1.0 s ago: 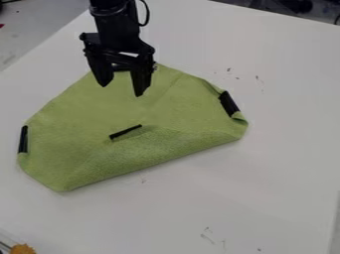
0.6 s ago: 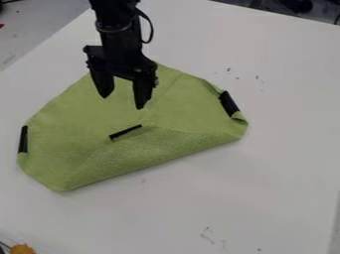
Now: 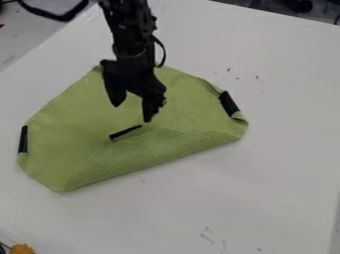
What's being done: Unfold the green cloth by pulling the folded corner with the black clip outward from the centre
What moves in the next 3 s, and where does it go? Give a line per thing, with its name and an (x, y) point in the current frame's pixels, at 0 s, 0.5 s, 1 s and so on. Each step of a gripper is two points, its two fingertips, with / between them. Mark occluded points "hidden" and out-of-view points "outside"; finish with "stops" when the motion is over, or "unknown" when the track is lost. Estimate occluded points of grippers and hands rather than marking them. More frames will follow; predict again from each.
green cloth with black clips: (126, 125) (126, 125) (125, 125) (125, 124) (127, 124) (128, 128) (130, 136)
black robot gripper: (116, 107)/(147, 122) (120, 123)/(146, 134) (125, 129)/(137, 135) (130, 126)/(135, 129) (149, 129)/(155, 131) (158, 152)/(169, 156) (158, 175)/(191, 183)

